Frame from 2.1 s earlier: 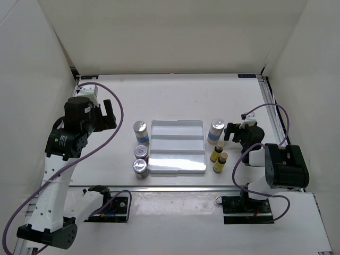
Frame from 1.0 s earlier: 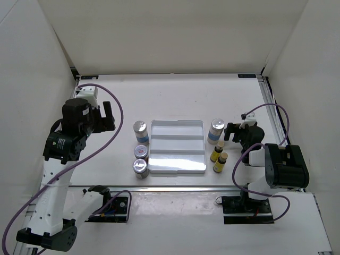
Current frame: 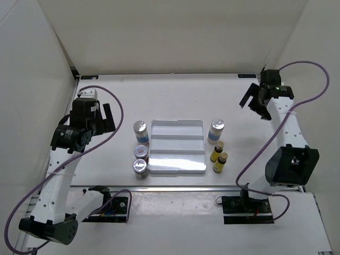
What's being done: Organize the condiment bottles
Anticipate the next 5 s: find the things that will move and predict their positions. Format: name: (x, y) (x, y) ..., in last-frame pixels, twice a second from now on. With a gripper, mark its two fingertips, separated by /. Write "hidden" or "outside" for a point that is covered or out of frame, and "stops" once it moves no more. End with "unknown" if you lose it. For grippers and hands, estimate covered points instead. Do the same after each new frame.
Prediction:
tall blue-label shaker: (216, 131) (216, 131) (216, 131) (216, 131) (215, 121) (209, 114) (194, 119) (191, 112) (192, 103) stops
robot's left gripper: (91, 127)/(111, 123) (99, 131)/(119, 128) (100, 133)/(120, 130) (101, 134)/(121, 132) (103, 135)/(122, 132) (103, 135)/(123, 132) (104, 134)/(123, 131) (106, 132)/(124, 128) (106, 132)/(125, 127) (106, 134)/(124, 130) (103, 139)/(122, 134)
robot's right gripper: (244, 107)/(261, 117) (231, 107)/(247, 117) (214, 111)/(231, 115) (211, 126)/(227, 126) (213, 123)/(224, 123) (205, 106)/(217, 106) (192, 117)/(203, 115) (196, 116)/(198, 116) (193, 115)/(203, 113) (190, 93)/(206, 94) (186, 97)/(201, 97)

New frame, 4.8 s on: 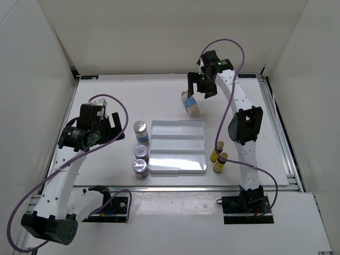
tall blue-label shaker: (190, 104) (192, 104) (196, 103) (215, 110) (228, 119) (232, 122) (232, 122) (229, 123) (219, 120) stops
robot's left gripper: (105, 139)/(123, 134) (101, 139)/(119, 132) (102, 132)/(120, 126) (102, 132)/(119, 126) (102, 134)/(120, 127) (103, 134)/(120, 128) (103, 134)/(121, 128) (103, 134)/(121, 128) (104, 136)/(122, 130) stops
robot's right gripper: (189, 97)/(204, 98) (187, 103)/(201, 104) (195, 101)/(201, 103) (217, 105)/(223, 107) (221, 121)/(238, 124) (226, 109)/(242, 112) (229, 117)/(240, 119) (229, 116)/(239, 120) (213, 109)/(224, 111) (213, 113)/(225, 114) (216, 112)/(228, 113)

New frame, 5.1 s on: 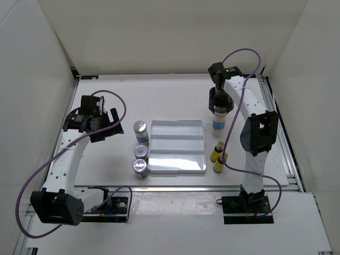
tall blue-label shaker: (219, 122) (206, 113) (194, 118) (195, 122) stops
tall blue-label shaker: (141, 132) (141, 132) (141, 132) (141, 132) (141, 132) (141, 132) (141, 129) (138, 119) (148, 116) (160, 121) (165, 122)
robot's left gripper: (105, 138)/(123, 132) (106, 139)/(124, 133) (109, 139)/(127, 134) (110, 140)/(128, 134) (112, 127)/(130, 123) (132, 124)/(149, 123) (133, 130)/(147, 129) (131, 118)/(144, 117) (148, 104)/(161, 104) (158, 119)/(170, 120) (149, 116)/(166, 117)
robot's right gripper: (215, 113)/(227, 113) (200, 105)/(213, 104) (187, 113)/(199, 111) (188, 120)/(202, 116) (187, 93)/(208, 89) (189, 92)/(209, 87) (194, 97)/(215, 91) (197, 100)/(217, 94) (200, 103)/(220, 97) (203, 104)/(223, 98) (213, 109)/(234, 106)

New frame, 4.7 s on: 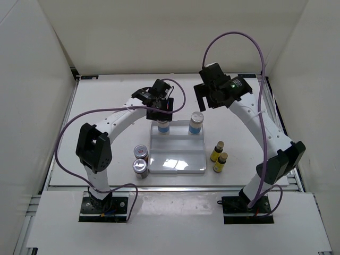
small yellow bottle: (217, 152) (217, 152) (217, 151) (218, 150) (218, 148) (206, 137) (194, 136) (181, 137) (171, 137) (167, 139) (167, 139)
robot's left gripper: (156, 119)/(170, 120) (141, 99)/(159, 98) (134, 109)/(152, 108) (131, 113)/(149, 112) (129, 114)/(147, 113) (128, 115)/(147, 114) (126, 114)/(145, 114) (125, 114)/(144, 114) (122, 118)/(141, 118) stops
robot's right gripper: (206, 106)/(226, 100) (216, 123)/(234, 121) (217, 144)/(232, 143) (216, 147)/(224, 146) (218, 142)/(224, 141) (205, 130)/(211, 129) (194, 129)/(199, 127) (181, 129)/(186, 126) (170, 132)/(175, 130) (162, 132)/(175, 125) (172, 112)/(186, 107)

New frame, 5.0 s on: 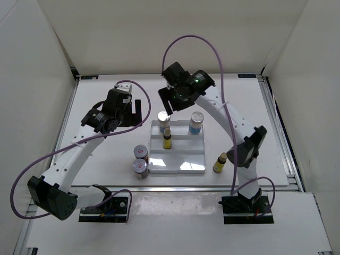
small yellow bottle: (220, 163) (220, 163) (220, 163) (220, 163) (220, 162) (221, 162) (215, 154) (204, 139) (200, 137) (200, 140) (200, 140)
robot's left gripper: (121, 120)/(140, 120) (121, 123)/(140, 123) (121, 124)/(140, 124) (121, 125)/(139, 125) (120, 126)/(139, 126) (120, 126)/(139, 126) (120, 126)/(139, 126) (119, 127)/(138, 127) (118, 127)/(137, 127) (117, 129)/(136, 129) (118, 137)/(136, 136)
robot's right gripper: (169, 113)/(183, 107) (210, 140)/(221, 139) (215, 159)/(225, 159) (216, 159)/(227, 160) (217, 162)/(228, 163) (220, 162)/(228, 163) (218, 150)/(225, 151) (204, 127)/(211, 126) (202, 140)/(208, 139) (197, 144)/(215, 141) (195, 114)/(216, 113)

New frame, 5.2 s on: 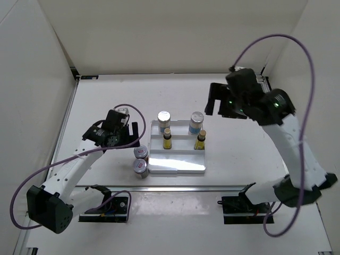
short silver-lid jar: (141, 154) (141, 154) (141, 154) (140, 149) (139, 141) (147, 144) (157, 153) (157, 156) stops
robot's left gripper: (121, 145)/(139, 144) (130, 146)/(148, 146) (134, 150)/(150, 149) (133, 151)/(146, 150) (131, 138)/(145, 137) (142, 140)/(156, 139) (152, 146)/(166, 146) (150, 153)/(164, 153) (147, 142)/(166, 143) (126, 159)/(145, 159) (129, 167)/(148, 166)
robot's right gripper: (206, 109)/(228, 112) (208, 115)/(230, 115) (212, 118)/(234, 114) (212, 118)/(234, 115) (211, 118)/(233, 117) (211, 120)/(233, 119) (212, 122)/(235, 122) (216, 124)/(239, 124) (217, 125)/(239, 124) (212, 128)/(234, 126) (209, 129)/(230, 125)

